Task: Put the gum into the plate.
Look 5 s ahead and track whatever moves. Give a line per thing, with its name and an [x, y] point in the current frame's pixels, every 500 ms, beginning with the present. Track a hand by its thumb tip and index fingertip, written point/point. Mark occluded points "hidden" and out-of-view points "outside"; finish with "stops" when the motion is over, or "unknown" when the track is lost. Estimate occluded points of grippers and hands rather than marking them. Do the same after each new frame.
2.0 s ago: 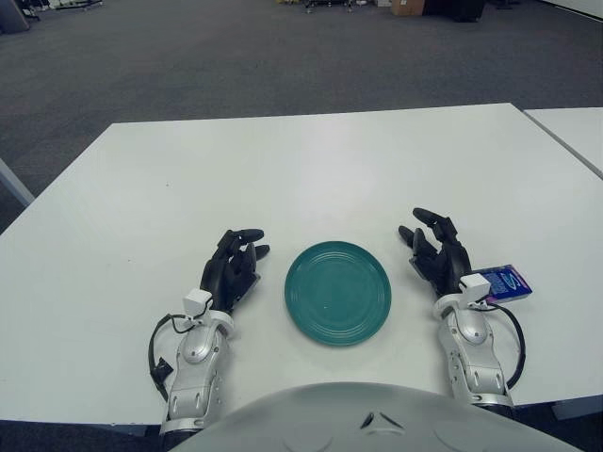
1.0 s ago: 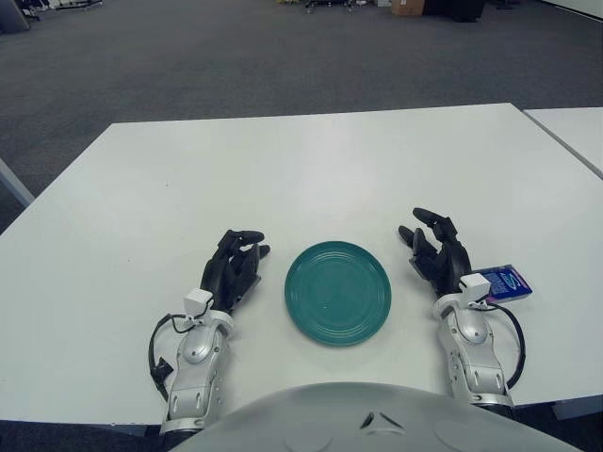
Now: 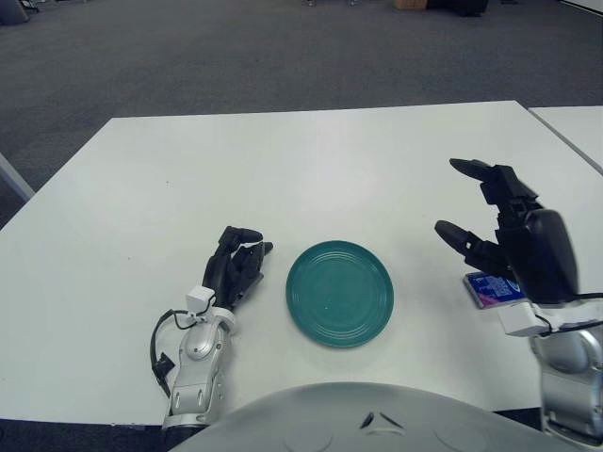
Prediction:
blue gum pack: [497, 286] [497, 286] [496, 286] [495, 285] [494, 283] [496, 275] [499, 269] [505, 269] [511, 270] [515, 272] [518, 274]
left robot hand: [263, 243]/[262, 237] [265, 242]/[264, 236] [266, 243]/[265, 236] [260, 244]/[264, 234] [254, 245]/[263, 232] [252, 246]/[261, 232] [250, 247]/[260, 233] [250, 247]/[259, 233] [249, 247]/[258, 233] stops
right robot hand: [436, 225]/[451, 161] [456, 260]/[448, 186] [478, 301]/[453, 232] [481, 312]/[459, 247] [484, 323]/[465, 263] [483, 314]/[467, 256] [482, 304]/[469, 251] [482, 295]/[475, 253] [481, 285]/[480, 255] [481, 281]/[483, 258] [481, 279]/[485, 261]

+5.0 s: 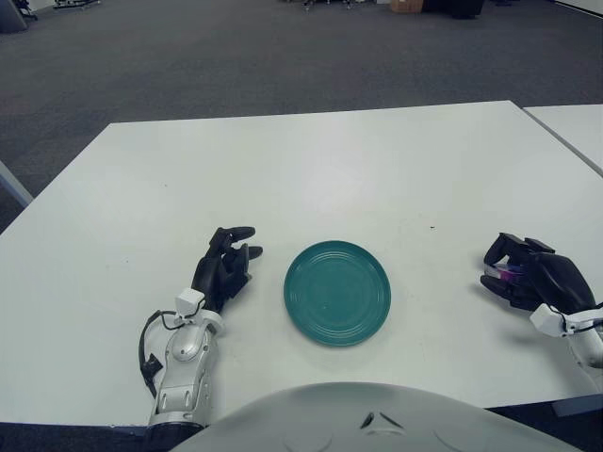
blue gum pack: [518, 274] [517, 273] [514, 283] [522, 303] [516, 309] stops
left robot hand: [245, 245]/[254, 230] [246, 244]/[254, 229] [248, 243]/[256, 229] [248, 242]/[258, 228] [249, 241]/[259, 227] [247, 242]/[258, 228] [247, 243]/[257, 228] [244, 241]/[251, 217] [241, 243]/[246, 209] [242, 249]/[248, 211] [244, 244]/[251, 207]
right robot hand: [481, 279]/[485, 261] [481, 277]/[484, 260] [473, 242]/[482, 237] [462, 207]/[472, 202] [452, 213]/[463, 207] [460, 221]/[468, 213] [479, 250]/[472, 210] [503, 282]/[484, 211] [513, 305]/[493, 222] [506, 318]/[488, 236] [498, 322]/[487, 249]

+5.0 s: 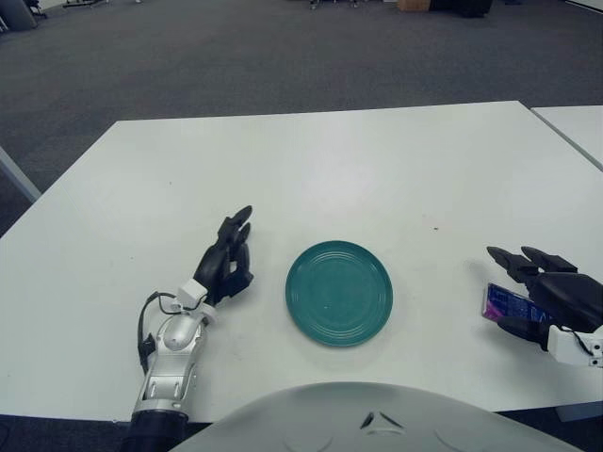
blue gum pack: [516, 309] [516, 309] [516, 309] [520, 302] [524, 296] [531, 289] [538, 276] [529, 221] [482, 154] [406, 189] [373, 232]
left robot hand: [244, 244]/[251, 207] [242, 235]/[252, 199] [238, 236]/[247, 200] [239, 239]/[249, 202] [239, 241]/[250, 204] [237, 242]/[250, 205] [239, 236]/[252, 199] [240, 234]/[256, 203] [241, 235]/[259, 207] [251, 236]/[264, 208] [261, 240]/[272, 210]
right robot hand: [498, 322]/[487, 249] [496, 323]/[493, 257] [497, 327]/[497, 266] [498, 317]/[504, 267] [500, 307]/[511, 268] [507, 299]/[520, 266] [512, 288]/[524, 251] [500, 240]/[509, 195] [449, 180]/[455, 129] [381, 214]/[378, 168] [357, 258]/[345, 213]

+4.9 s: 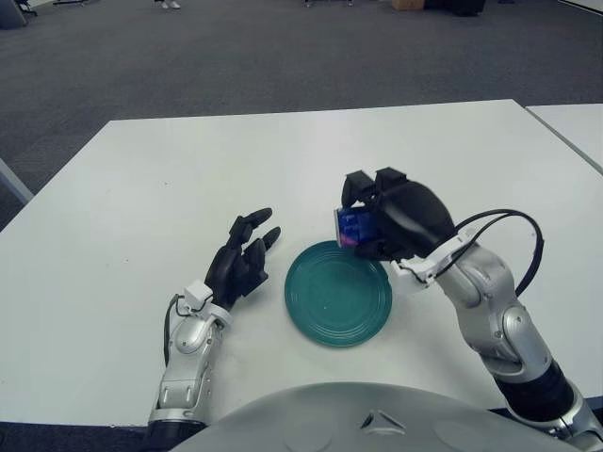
blue gum pack: [374, 224] [370, 263] [363, 282] stops
left robot hand: [259, 239]/[270, 210] [269, 242]/[279, 212] [262, 240]/[266, 210] [268, 242]/[270, 207] [270, 244]/[271, 207] [271, 245]/[270, 209] [272, 246]/[270, 211] [258, 248]/[253, 220] [251, 251]/[246, 226] [253, 253]/[250, 229] [253, 255]/[254, 230]
right robot hand: [356, 250]/[345, 205] [358, 289]/[343, 244] [357, 305]/[337, 254] [356, 309]/[330, 241] [378, 283]/[359, 222] [406, 249]/[397, 202] [433, 216]/[435, 183] [434, 227]/[433, 205] [429, 238]/[427, 218] [424, 240]/[422, 218] [419, 239]/[419, 217]

